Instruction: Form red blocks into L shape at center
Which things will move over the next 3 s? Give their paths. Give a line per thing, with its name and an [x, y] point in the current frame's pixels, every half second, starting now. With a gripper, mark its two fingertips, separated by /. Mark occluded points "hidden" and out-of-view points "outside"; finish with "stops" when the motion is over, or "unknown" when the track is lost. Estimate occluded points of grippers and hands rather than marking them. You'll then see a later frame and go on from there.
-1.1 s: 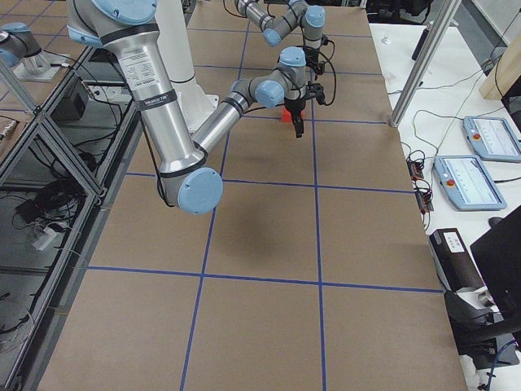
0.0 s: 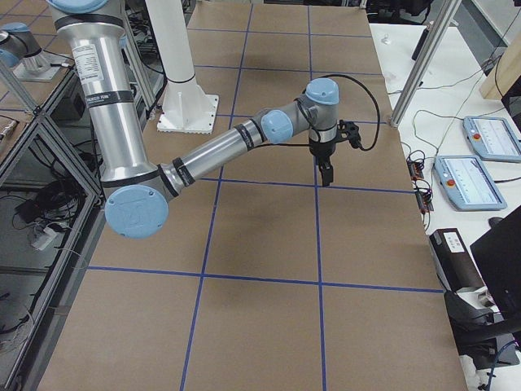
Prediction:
robot's right gripper: [319, 165]/[325, 185] [312, 199]/[312, 225] [295, 224]/[293, 252] [291, 229]/[289, 257] [290, 223]/[288, 250] stops

